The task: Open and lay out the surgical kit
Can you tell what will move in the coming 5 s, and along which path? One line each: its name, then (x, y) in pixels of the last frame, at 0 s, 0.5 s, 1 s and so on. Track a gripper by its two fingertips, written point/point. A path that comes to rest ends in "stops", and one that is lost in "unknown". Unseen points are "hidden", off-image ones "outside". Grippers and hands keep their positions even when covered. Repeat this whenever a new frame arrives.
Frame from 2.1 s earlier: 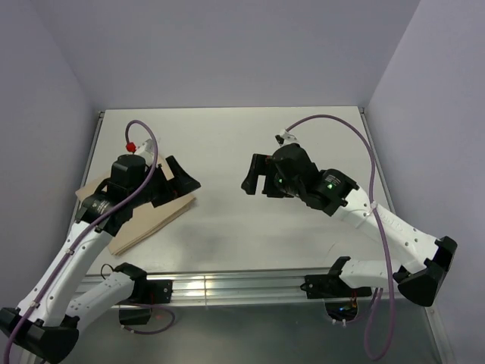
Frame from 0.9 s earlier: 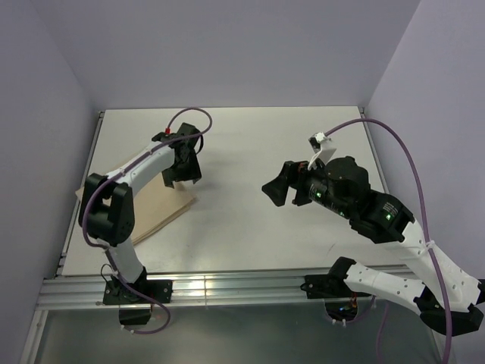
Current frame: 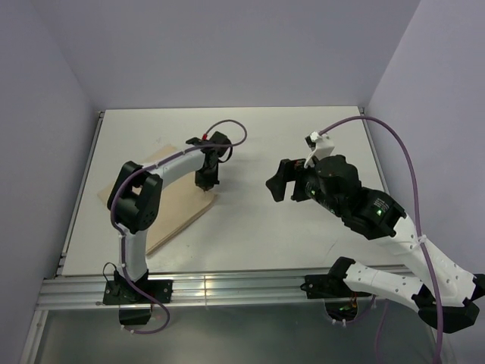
beige cloth wrap: (157, 199) (207, 199) (208, 196) (208, 196) (208, 196) (208, 196) (208, 196) (209, 196) (209, 196) (209, 193) (208, 189)
robot's left gripper: (207, 190)/(207, 190) (251, 208)/(254, 209) (225, 181)/(240, 178) (163, 218)/(176, 208) (157, 223)/(169, 212) (163, 224)/(167, 220) (173, 212)/(173, 212) (183, 192)/(183, 192) (184, 188)/(184, 188) (183, 186)/(183, 186) (160, 185)/(168, 172)
robot's right gripper: (268, 181)/(294, 176) (279, 172)/(304, 172) (270, 165)/(295, 167) (254, 183)/(275, 183) (255, 183)/(275, 183) (264, 180)/(284, 181) (241, 185)/(260, 180) (192, 212)/(207, 196) (191, 217)/(205, 203) (197, 214)/(197, 214) (208, 162)/(208, 162)

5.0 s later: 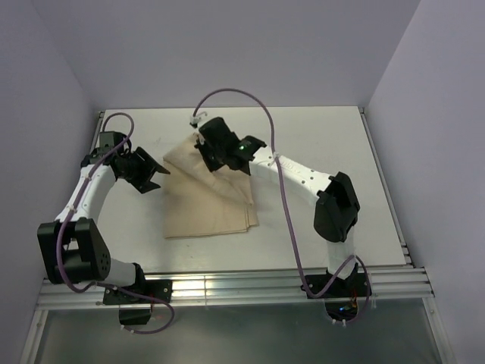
beige cloth wrap: (208, 189) (211, 182) (211, 179) (208, 175) (209, 169) (221, 168) stops
robot's left gripper: (160, 186)/(168, 172) (157, 218)/(167, 206) (164, 222)/(169, 217) (152, 206)/(152, 206) (139, 192)/(139, 192) (130, 178)/(142, 175) (151, 183)/(164, 179) (182, 200)/(198, 200) (189, 205)/(205, 208) (190, 207)/(202, 210) (199, 207)/(199, 207)
robot's right gripper: (208, 162)/(208, 162) (217, 145)/(217, 145) (222, 138)/(222, 138) (233, 125)/(233, 125) (254, 118)/(254, 118) (271, 114)/(271, 114) (270, 101)/(277, 100) (285, 143)/(294, 146) (275, 169)/(285, 174) (273, 173)/(283, 178) (268, 178)/(278, 184)

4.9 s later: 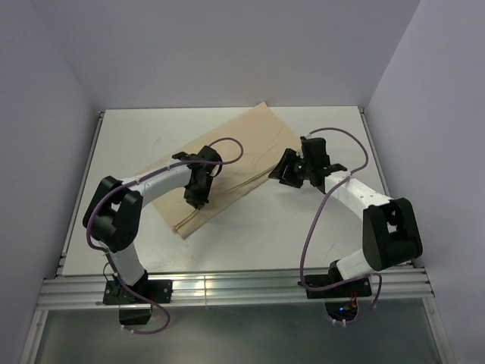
beige cloth wrap: (223, 168) (224, 168) (227, 169) (235, 171) (270, 184) (281, 186) (266, 193) (259, 195) stops
robot's left gripper: (198, 207)/(199, 207) (203, 208)/(203, 208) (208, 209)/(208, 209) (222, 210)/(222, 210) (252, 208)/(252, 208) (242, 182)/(242, 182) (169, 188)/(169, 188) (148, 214)/(156, 203) (180, 171)/(195, 164) (245, 180)/(255, 184) (277, 179)/(287, 187)
robot's right gripper: (270, 175)/(280, 180) (251, 189)/(260, 195) (242, 196)/(245, 199) (259, 197)/(259, 197) (304, 201)/(304, 201) (323, 201)/(323, 201) (333, 199)/(333, 199) (333, 193)/(333, 193) (330, 179)/(341, 188) (325, 183)/(334, 192) (328, 177)/(336, 188)

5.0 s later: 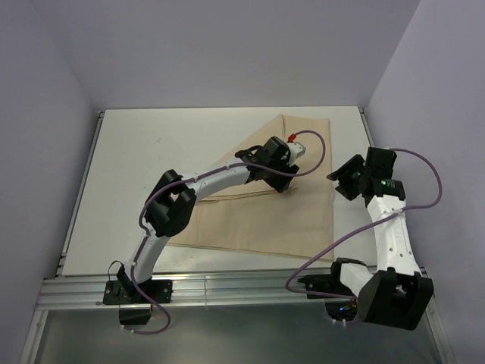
beige cloth wrap: (259, 195) (259, 195) (259, 195) (259, 195) (259, 195) (257, 192) (251, 188) (242, 185) stops
robot's left gripper: (277, 180)/(287, 188) (282, 181)/(291, 190) (283, 186)/(288, 191) (285, 189)/(288, 192) (284, 188)/(284, 188) (262, 155)/(262, 155) (191, 106)/(191, 106) (168, 113)/(171, 113) (157, 116)/(170, 115) (145, 179)/(158, 175) (153, 191)/(165, 187)
robot's right gripper: (329, 176)/(337, 187) (338, 163)/(344, 174) (340, 162)/(347, 173) (342, 161)/(349, 172) (343, 161)/(350, 172) (342, 163)/(349, 174) (333, 184)/(339, 194) (330, 188)/(337, 198) (323, 182)/(331, 191) (288, 171)/(298, 176) (287, 171)/(297, 175)

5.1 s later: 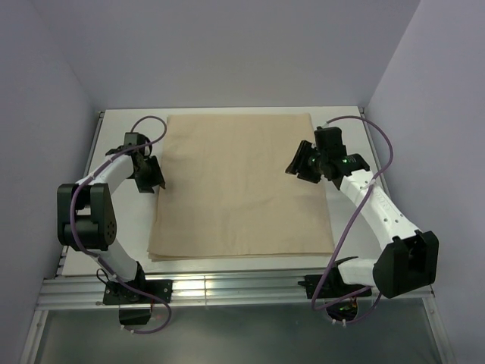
beige cloth wrap: (241, 187) (241, 187) (241, 187) (241, 187) (241, 187) (241, 187) (241, 187) (241, 187) (241, 187) (228, 185) (216, 184)
robot's left gripper: (154, 191)/(164, 187) (161, 195)/(162, 195) (171, 188)/(171, 188) (209, 182)/(209, 182) (221, 180)/(231, 176) (165, 180)/(175, 174) (152, 197)/(163, 190) (156, 203)/(164, 198) (162, 201)/(162, 201) (146, 194)/(146, 194) (136, 197)/(136, 197)
robot's right gripper: (287, 170)/(298, 175) (287, 164)/(298, 169) (287, 164)/(298, 169) (281, 163)/(292, 168) (266, 170)/(278, 174) (229, 189)/(241, 191) (219, 196)/(230, 197) (216, 202)/(227, 203) (220, 204)/(220, 204) (241, 185)/(241, 185) (257, 186)/(257, 186)

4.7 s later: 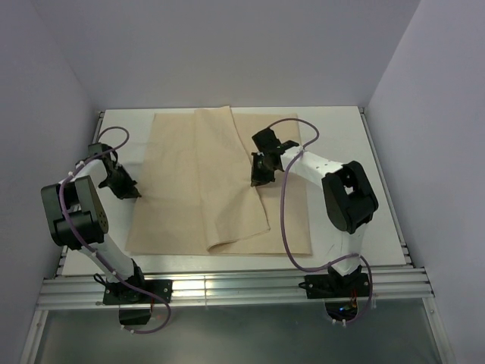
beige cloth wrap: (223, 184) (210, 184) (205, 184) (223, 185) (231, 186) (236, 187) (240, 189) stops
metal tray with instrument packets: hidden hidden hidden (238, 216) (228, 218) stops
robot's left gripper: (139, 196)/(139, 196) (128, 197)/(128, 197) (113, 192)/(113, 192) (100, 193)/(100, 193) (81, 195)/(81, 195) (78, 198)/(78, 198) (77, 198)/(77, 198) (76, 197)/(78, 195) (76, 193)/(81, 185) (104, 172)/(110, 164) (111, 189)/(117, 182)
robot's right gripper: (253, 185)/(253, 185) (277, 179)/(277, 179) (307, 172)/(307, 172) (373, 171)/(373, 171) (393, 172)/(393, 172) (405, 172)/(405, 172) (417, 172)/(417, 172) (419, 172)/(419, 172) (413, 169)/(417, 172) (359, 184)/(361, 185) (345, 202)/(347, 203)

